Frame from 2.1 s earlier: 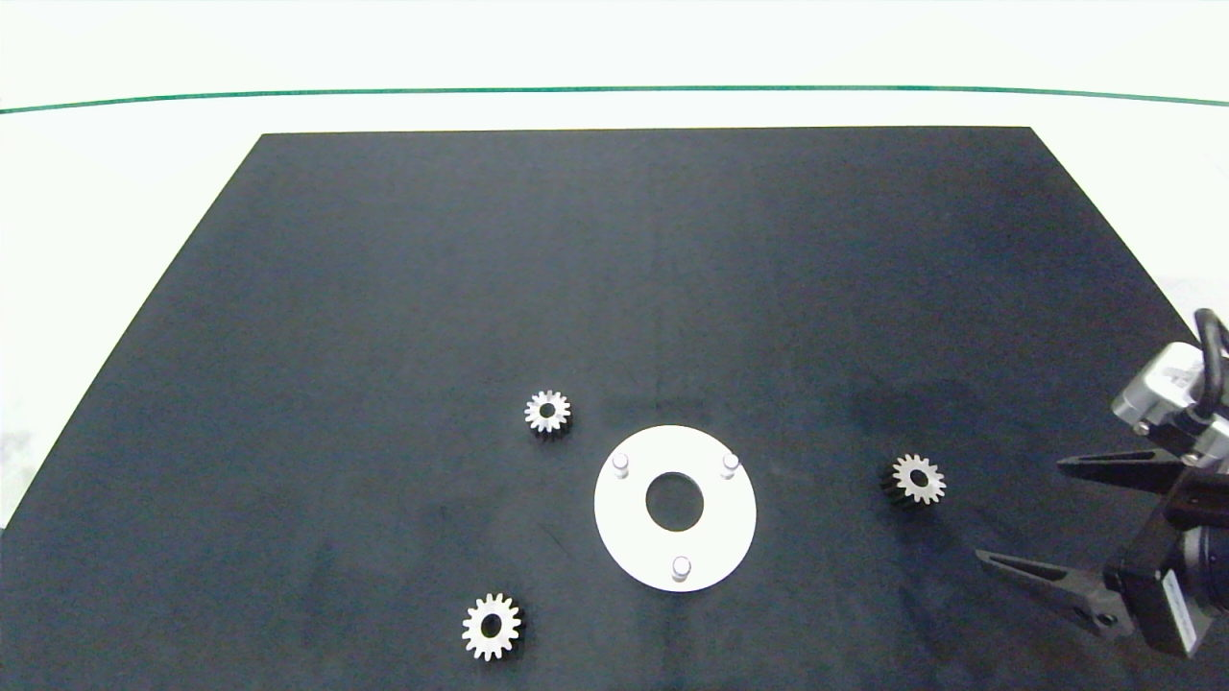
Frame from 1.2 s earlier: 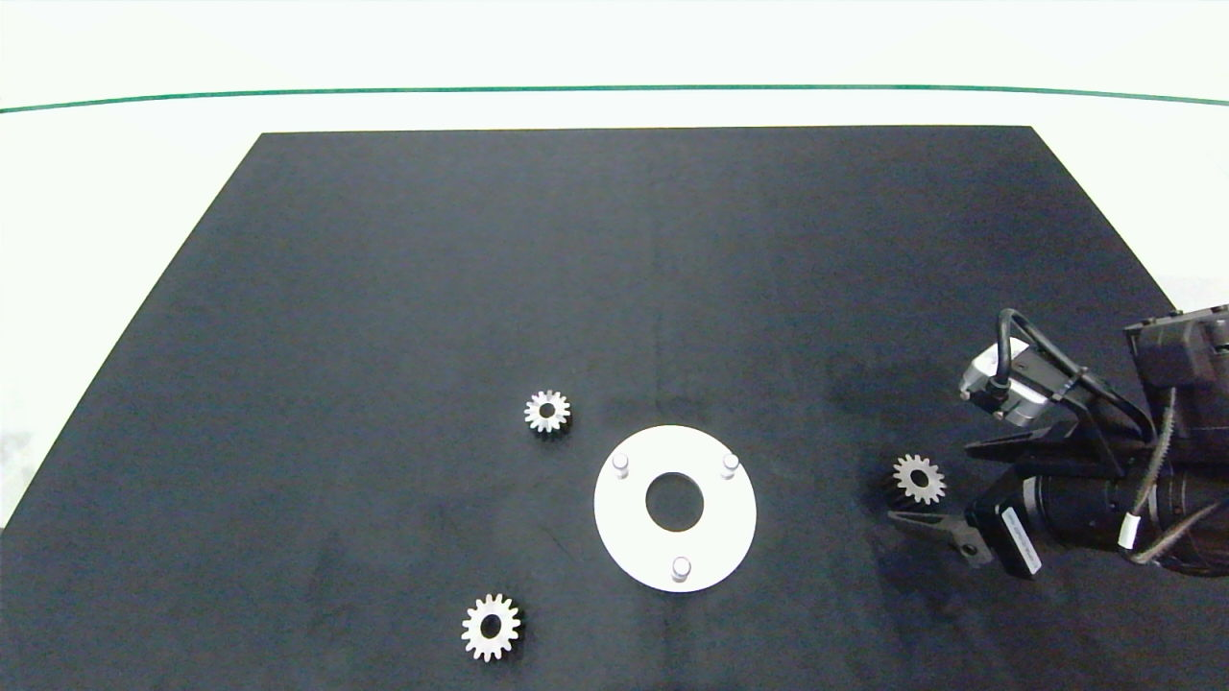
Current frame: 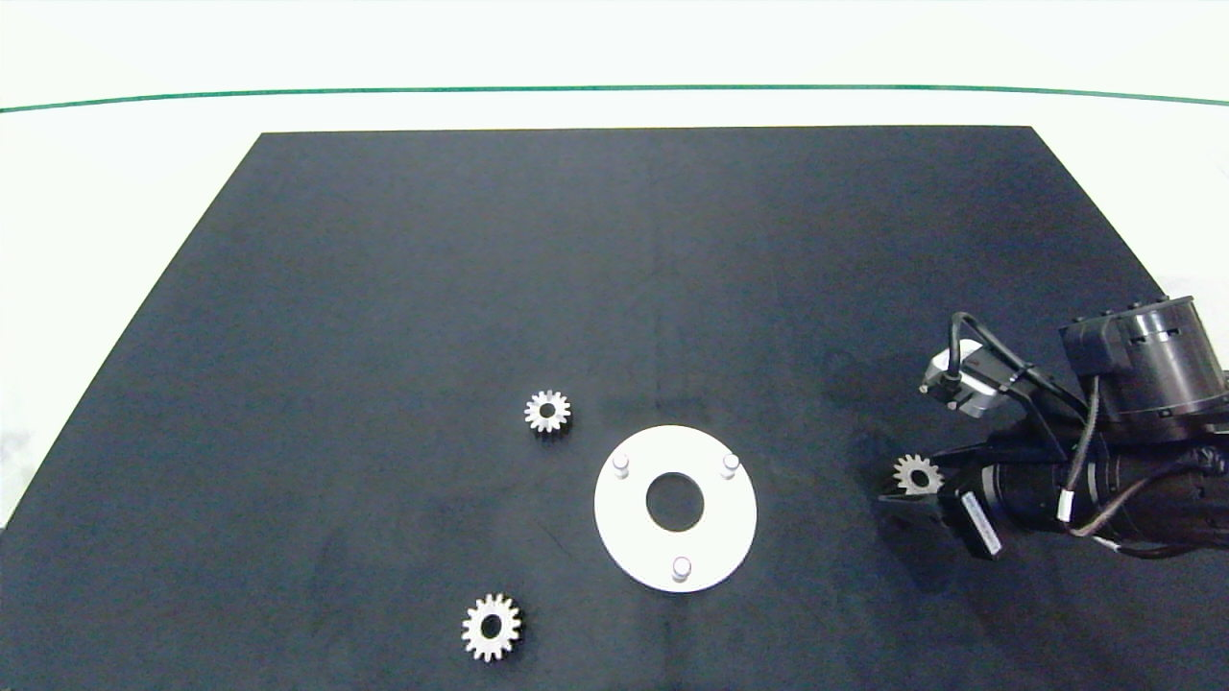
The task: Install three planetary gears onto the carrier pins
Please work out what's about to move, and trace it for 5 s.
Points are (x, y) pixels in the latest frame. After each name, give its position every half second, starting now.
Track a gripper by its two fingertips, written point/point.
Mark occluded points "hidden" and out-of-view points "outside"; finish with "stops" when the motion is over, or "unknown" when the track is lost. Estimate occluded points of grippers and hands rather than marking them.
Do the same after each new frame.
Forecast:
small silver gear: (918, 480) (918, 480) (918, 477) (920, 480) (925, 480) (933, 467) (866, 441) (789, 444) (752, 450) (744, 454) (737, 451)
robot's right gripper: (894, 491)/(943, 455) (892, 481)/(929, 454) (893, 476)/(919, 457) (904, 476)/(918, 465) (912, 470)/(916, 466) (921, 456)/(925, 452) (847, 431)/(852, 426) (777, 434)/(782, 429) (741, 438)/(746, 433) (735, 443)/(740, 439) (723, 435)/(728, 430)

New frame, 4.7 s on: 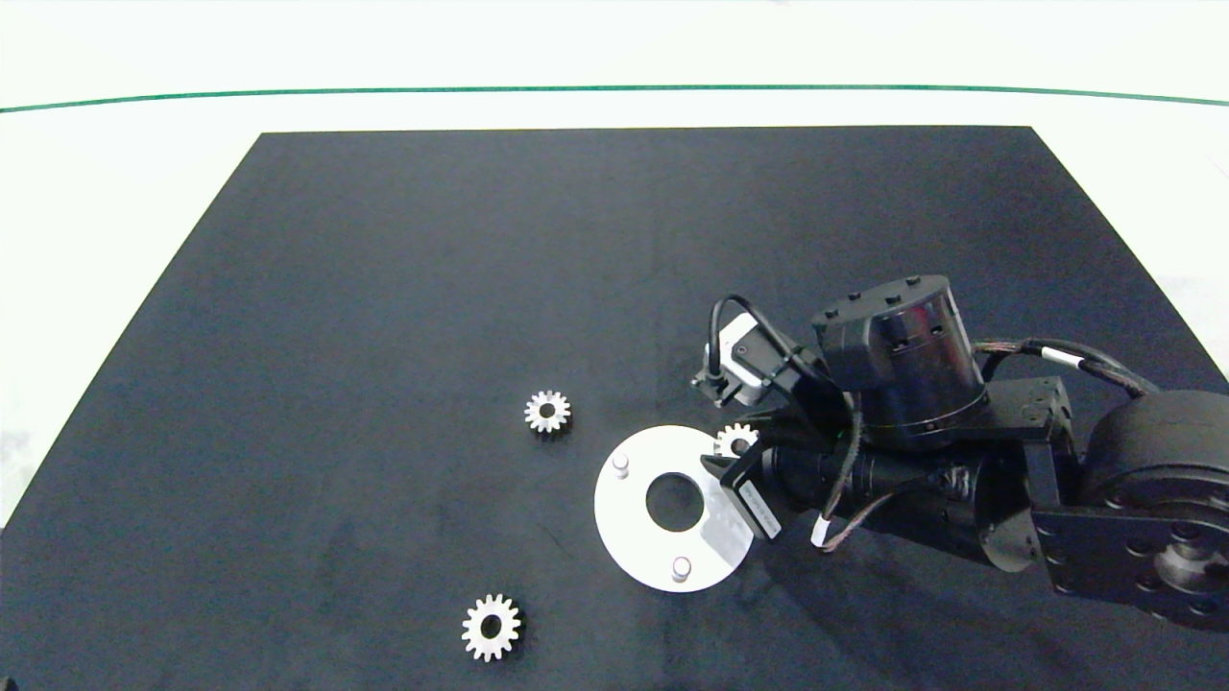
robot's left gripper: outside/(12, 689) outside/(16, 688) outside/(6, 681) outside/(10, 676) outside outside (133, 613)/outside (348, 553)/outside (413, 547)/(480, 682) (430, 564)/outside (454, 559)/(516, 684)
robot's right gripper: (730, 437)/(735, 433) (723, 440)/(727, 435) (688, 479)/(763, 405) (695, 470)/(772, 399) (789, 443)/(884, 368) (1080, 535)/(1206, 447) (1081, 520)/(1210, 435) (1083, 498)/(1216, 418) (1069, 486)/(1200, 408) (1063, 492)/(1194, 414) (1063, 493)/(1193, 415)

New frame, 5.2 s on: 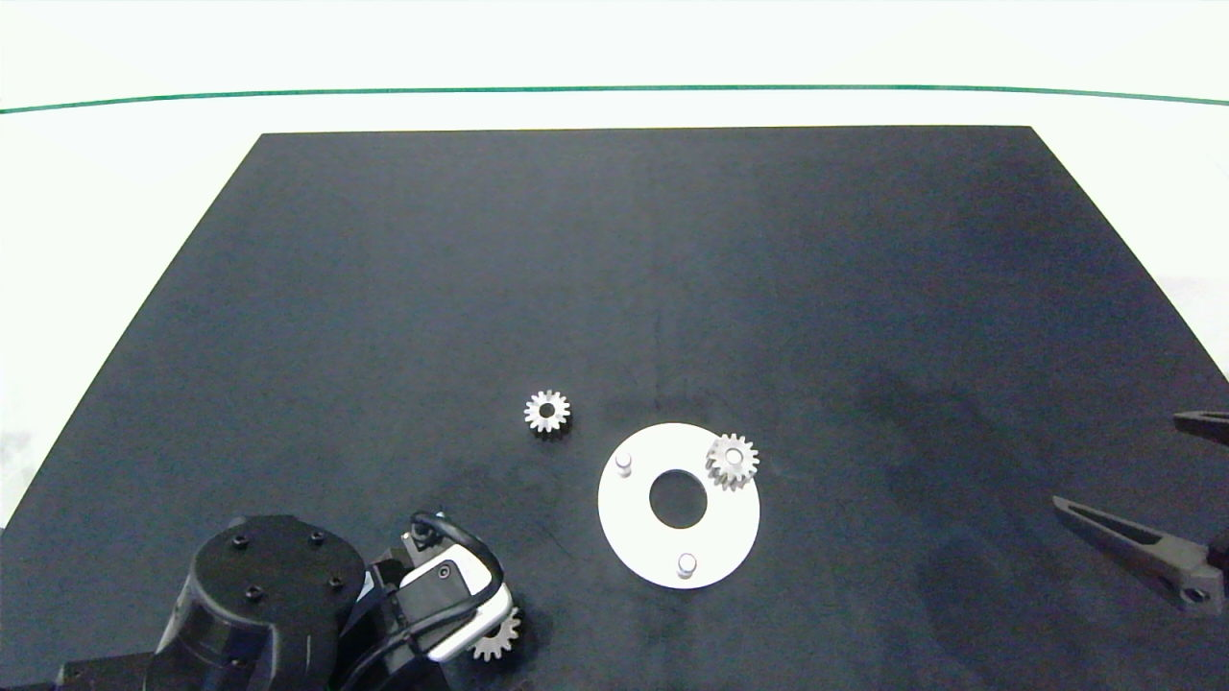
small silver gear: (492, 626) (492, 626) (492, 626) (492, 626) (491, 625) (490, 623) (506, 618) (528, 612) hidden hidden hidden
robot's left gripper: (455, 562)/(516, 687) (466, 573)/(516, 676) (469, 583)/(510, 667) (475, 592)/(506, 657) (478, 601)/(501, 647) (483, 611)/(496, 638) (493, 618)/(501, 635) (548, 600)/(557, 619) (612, 561)/(622, 581) (699, 571)/(709, 591) (709, 559)/(718, 578)
robot's right gripper: (1064, 492)/(1194, 415) (1067, 493)/(1198, 415) (1067, 491)/(1198, 414) (1067, 491)/(1198, 414) (1067, 491)/(1199, 413) (1068, 489)/(1200, 412) (1072, 489)/(1205, 411) (1116, 470)/outside (1219, 413)/outside outside outside

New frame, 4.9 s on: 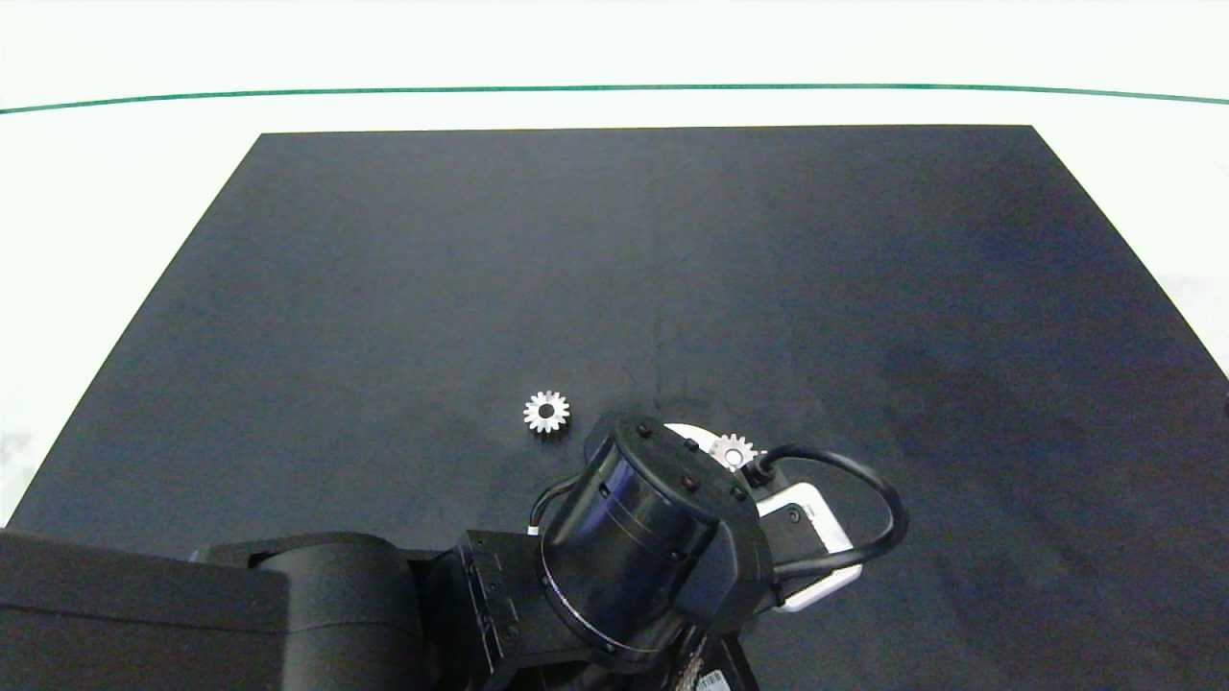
robot's left gripper: (717, 562)/(727, 582) (685, 551)/(694, 570) (686, 557)/(694, 576) (685, 558)/(693, 577) (684, 562)/(692, 581) (687, 560)/(695, 579) (698, 558)/(706, 577) (696, 553)/(703, 572) (693, 542)/(701, 561) (678, 542)/(686, 560) (672, 545)/(681, 564)
robot's right gripper: outside outside outside outside outside outside outside outside outside (1220, 398)/outside (1217, 399)/outside

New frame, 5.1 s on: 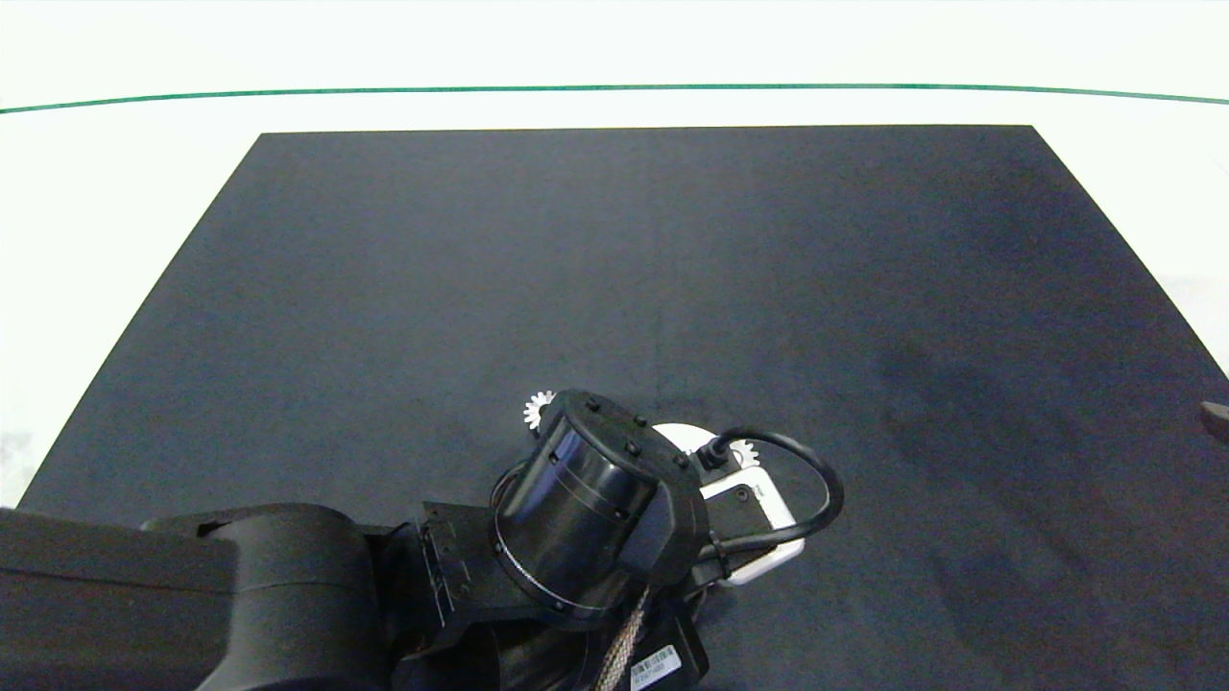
robot's left gripper: (674, 546)/(682, 565) (675, 546)/(684, 565) (678, 550)/(686, 568) (681, 545)/(690, 564) (676, 555)/(685, 573) (681, 556)/(690, 574) (682, 559)/(690, 577) (692, 556)/(701, 574) (664, 508)/(727, 637) (637, 496)/(703, 627) (501, 387)/(571, 488)
robot's right gripper: (1216, 399)/outside (1216, 398)/outside (1210, 398)/outside (1209, 397)/outside (1200, 399)/outside (1200, 398)/outside (1199, 398)/outside (1194, 399)/outside (1194, 398)/outside (1196, 394)/outside (1200, 375)/outside

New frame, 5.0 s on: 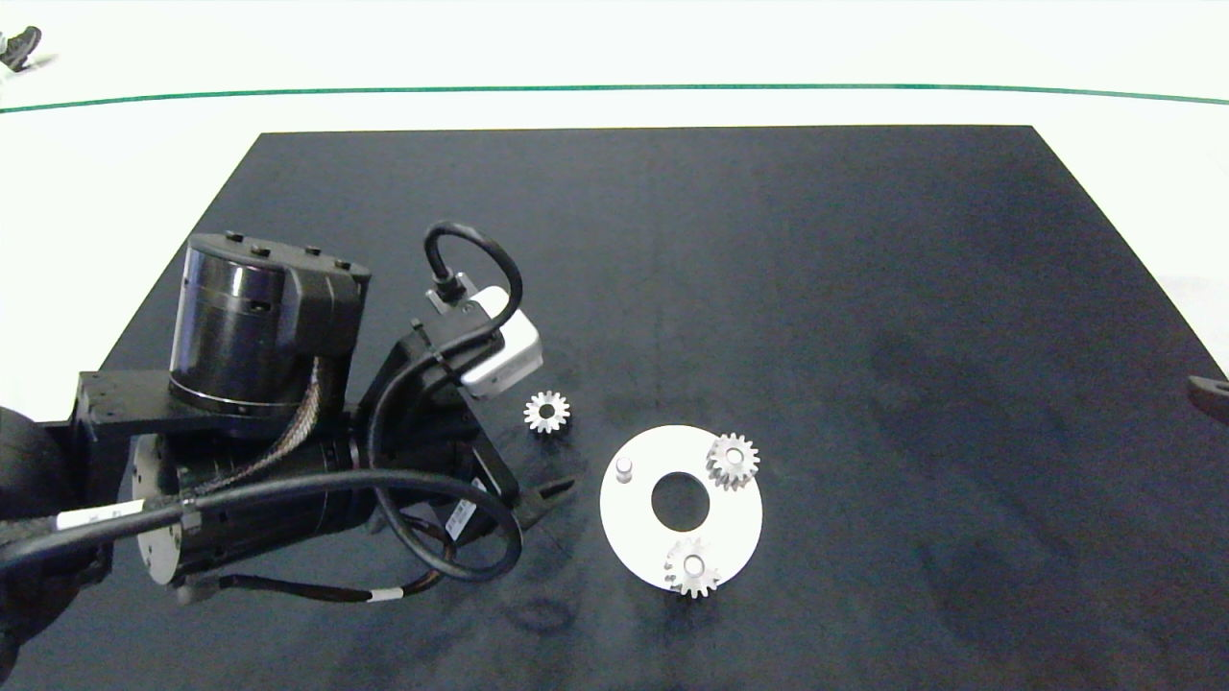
robot's left gripper: (501, 387)/(571, 488) (516, 350)/(586, 431) (519, 366)/(584, 443) (517, 379)/(573, 446) (523, 386)/(569, 441) (528, 398)/(563, 441) (531, 406)/(557, 438) (539, 415)/(555, 435) (549, 418)/(559, 431) (543, 417)/(554, 431) (556, 434)/(569, 451)
robot's right gripper: (1200, 375)/outside (1207, 374)/outside (1207, 375)/outside (1211, 375)/outside (1212, 374)/outside (1207, 379)/outside (1153, 440)/outside stops

